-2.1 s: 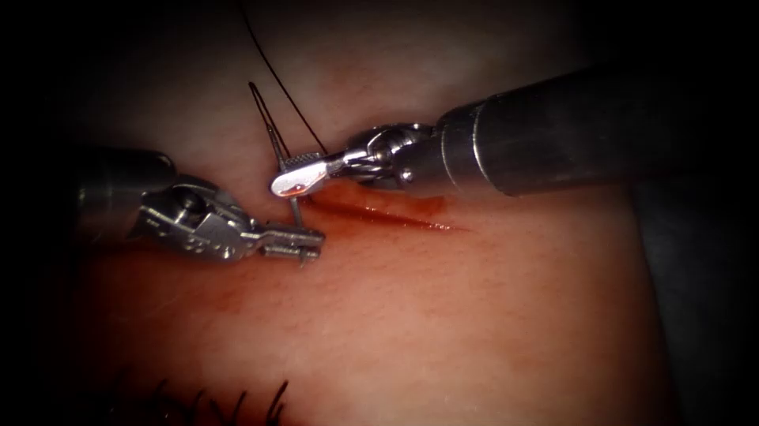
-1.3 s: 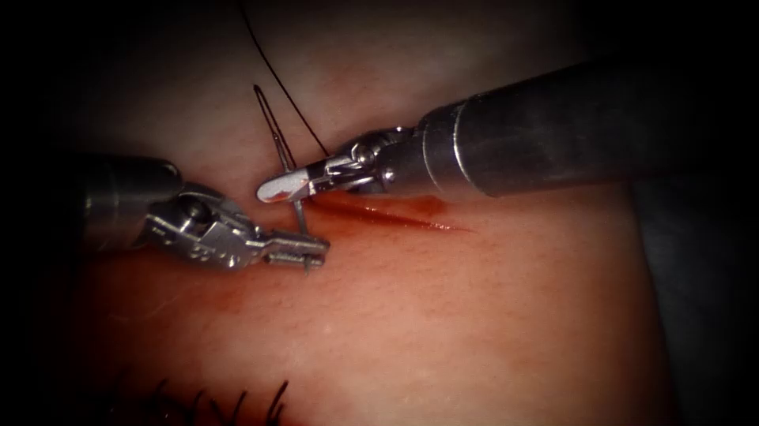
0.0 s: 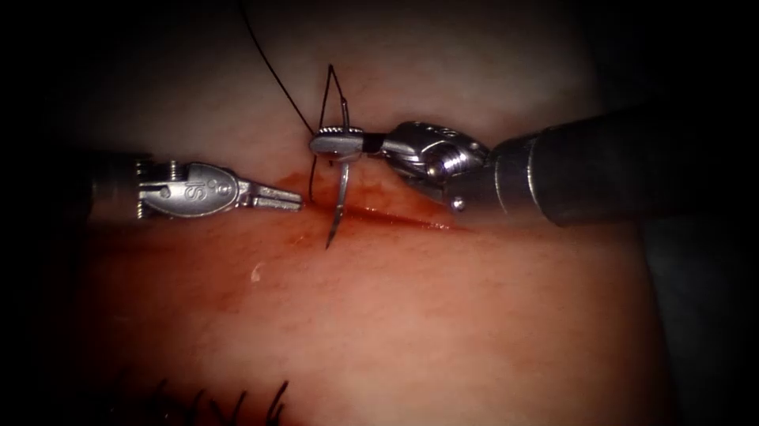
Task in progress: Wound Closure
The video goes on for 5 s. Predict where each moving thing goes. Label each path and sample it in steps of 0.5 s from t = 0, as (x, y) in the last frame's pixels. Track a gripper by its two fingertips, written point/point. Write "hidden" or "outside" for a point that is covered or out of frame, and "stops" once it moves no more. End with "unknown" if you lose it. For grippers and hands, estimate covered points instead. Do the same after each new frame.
curved suture needle: (344, 175) (376, 174) (392, 171) (369, 183) (346, 185) (336, 178) (332, 180) (326, 185) (313, 201) (317, 199) (324, 194)
black suture thread: (302, 105) (315, 108) (321, 110) (312, 114) (300, 115) (296, 115) (293, 113) (289, 113) (282, 122) (288, 120) (292, 115)
left gripper: (302, 198)/(300, 208) (305, 205)/(303, 214) (315, 205)/(311, 214) (318, 207)/(314, 215) (310, 212)/(300, 219) (307, 216)/(288, 226) (307, 215)/(284, 229) (307, 214)/(284, 230) (305, 212)/(283, 230) (264, 166)/(261, 205) (269, 221)/(270, 246)
right gripper: (311, 146)/(314, 134) (342, 142)/(347, 130) (358, 134)/(362, 122) (335, 148)/(341, 134) (314, 148)/(320, 133) (307, 137)/(316, 120) (304, 135)/(315, 118) (300, 138)/(310, 119) (281, 175)/(292, 155) (291, 170)/(302, 154) (294, 160)/(307, 144)

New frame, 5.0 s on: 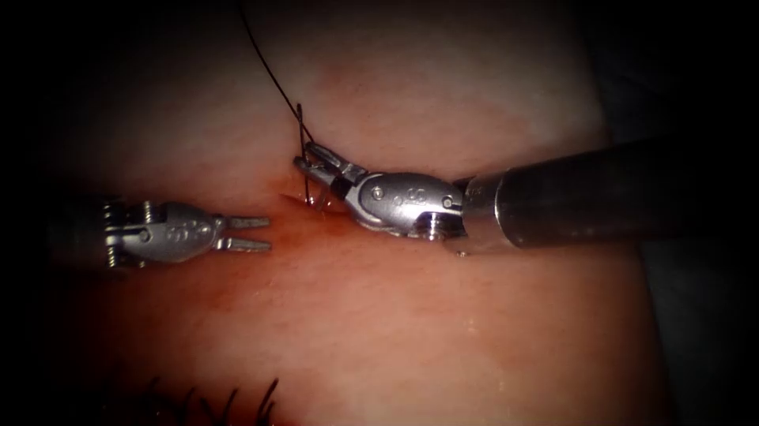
curved suture needle: (324, 194) (326, 186) (324, 181) (320, 177) (317, 175) (316, 173) (314, 174) (312, 179) (310, 186) (305, 198) (299, 212)
left gripper: (269, 221)/(270, 246) (286, 243)/(286, 265) (287, 251)/(287, 273) (280, 258)/(280, 280) (279, 262)/(279, 282) (281, 262)/(282, 281) (284, 262)/(284, 279) (285, 261)/(285, 279) (285, 264)/(284, 280) (283, 270)/(281, 283) (282, 270)/(278, 283)
right gripper: (294, 160)/(307, 144) (298, 149)/(311, 134) (295, 144)/(308, 128) (290, 139)/(301, 124) (288, 136)/(298, 121) (286, 135)/(297, 120) (283, 134)/(294, 119) (280, 137)/(292, 121) (278, 143)/(288, 131) (274, 157)/(281, 150) (267, 184)/(272, 178)

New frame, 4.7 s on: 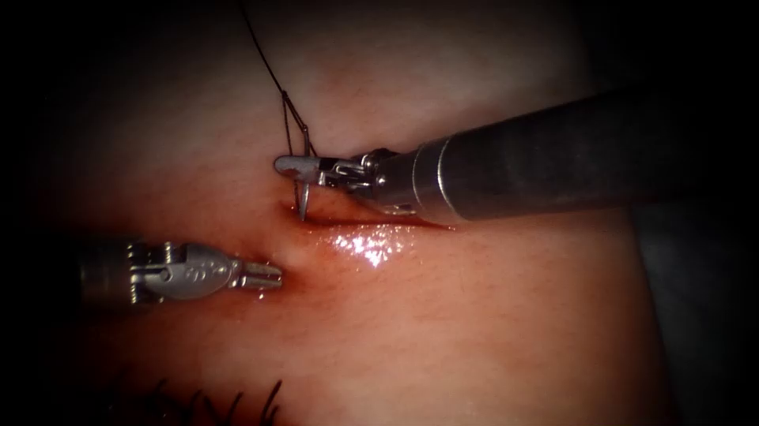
curved suture needle: (304, 202) (296, 218) (303, 212) (312, 197) (315, 193) (318, 195) (318, 198) (311, 210) (285, 232) (270, 231) (235, 240)
black suture thread: (287, 114) (285, 121) (291, 116) (297, 113) (299, 112) (299, 113) (300, 114) (298, 118) (299, 130) (301, 136) (299, 143)
left gripper: (282, 272)/(280, 285) (281, 268)/(277, 281) (268, 244)/(267, 260) (274, 213)/(267, 254) (291, 202)/(279, 252) (309, 211)/(296, 251) (322, 225)/(310, 264) (319, 238)/(312, 261) (284, 223)/(277, 236) (269, 206)/(262, 218) (234, 209)/(226, 222)
right gripper: (274, 164)/(279, 159) (263, 197)/(268, 191) (267, 187)/(272, 180) (307, 167)/(315, 152) (344, 164)/(354, 144) (372, 150)/(383, 127) (364, 162)/(375, 136) (355, 177)/(365, 150) (323, 238)/(327, 192) (291, 275)/(294, 219) (283, 278)/(288, 223)

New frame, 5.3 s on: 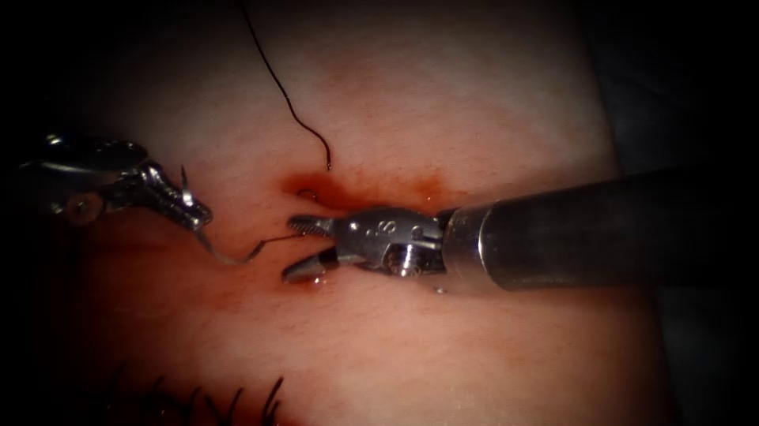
curved suture needle: (211, 248) (184, 199) (168, 115) (172, 103) (189, 137) (213, 190) (194, 188) (154, 132) (157, 130) (165, 137) (181, 157)
black suture thread: (298, 147) (280, 138) (265, 125) (262, 121) (263, 123) (272, 170) (264, 185) (250, 146) (249, 144) (249, 159) (250, 200)
left gripper: (210, 214)/(200, 227) (151, 191)/(144, 213) (146, 114)/(144, 141) (158, 115)/(157, 141) (187, 170)/(186, 193) (219, 231)/(218, 251) (203, 232)/(202, 251) (169, 168)/(169, 186) (171, 164)/(171, 183) (180, 174)/(181, 192) (196, 199)/(197, 218)
right gripper: (282, 277)/(287, 222) (285, 268)/(292, 216) (282, 266)/(290, 213) (283, 256)/(289, 214) (289, 232)/(292, 218) (277, 284)/(281, 274) (268, 323)/(273, 302) (288, 293)/(300, 233) (281, 266)/(294, 209) (277, 264)/(280, 256) (243, 342)/(247, 333)

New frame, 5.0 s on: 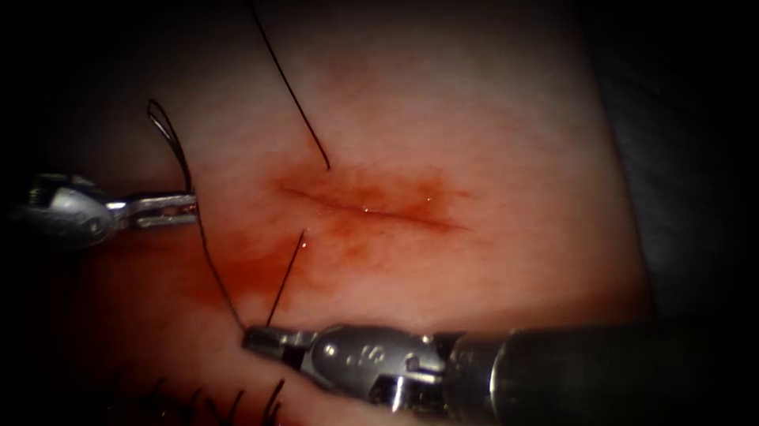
curved suture needle: (181, 157) (162, 134) (147, 116) (154, 121) (144, 116) (134, 110) (125, 105) (126, 110) (126, 111) (118, 107) (108, 102)
black suture thread: (250, 200) (244, 176) (239, 154) (243, 144) (238, 157) (233, 170) (228, 183) (233, 196) (243, 237) (254, 234) (264, 218)
left gripper: (196, 199)/(197, 218) (177, 168)/(178, 186) (164, 145)/(165, 162) (171, 151)/(172, 169) (159, 143)/(160, 160) (147, 134)/(148, 151) (135, 125)/(136, 142) (138, 132)/(139, 150) (140, 134)/(141, 151) (130, 129)/(131, 146) (118, 123)/(119, 140)
right gripper: (243, 342)/(247, 333) (268, 299)/(276, 262) (290, 259)/(299, 209) (299, 233)/(301, 224) (294, 248)/(296, 220) (289, 262)/(291, 217) (285, 277)/(286, 214) (309, 281)/(312, 263) (308, 397)/(310, 395) (324, 382)/(323, 354) (345, 327)/(341, 263)

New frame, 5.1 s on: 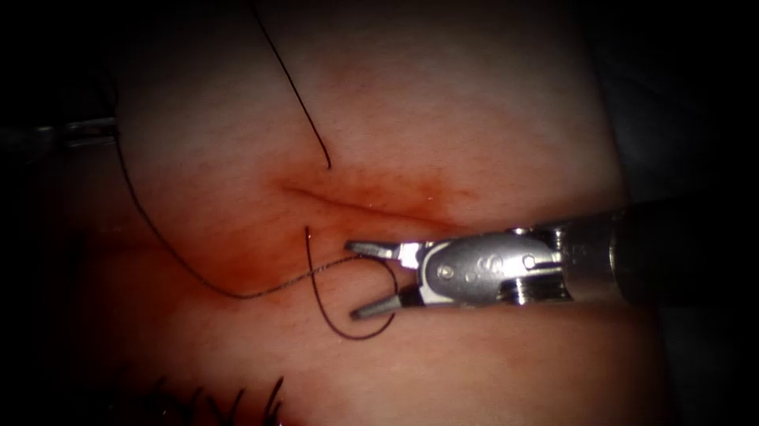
curved suture needle: (106, 101) hidden hidden hidden (85, 133) (92, 139) (96, 155) (98, 169) (104, 170) (108, 170) (111, 168)
black suture thread: (266, 215) (258, 210) (260, 211) (272, 218) (273, 227) (264, 249) (248, 260) (235, 260) stops
left gripper: (115, 122)/(116, 138) (60, 95)/(61, 111) (59, 93)/(60, 109) (76, 115)/(77, 130) (87, 142)/(88, 157) (103, 172)/(103, 184) (107, 197)/(107, 209) (106, 218)/(105, 230) (115, 224)/(114, 237) (118, 223)/(117, 237) (122, 219)/(121, 233)
right gripper: (350, 316)/(345, 245) (375, 360)/(368, 286) (383, 320)/(377, 249) (324, 281)/(314, 220) (306, 263)/(302, 232) (309, 321)/(309, 311) (304, 396)/(299, 362) (301, 398)/(291, 334) (320, 289)/(313, 226) (304, 280)/(297, 229) (312, 315)/(312, 305)

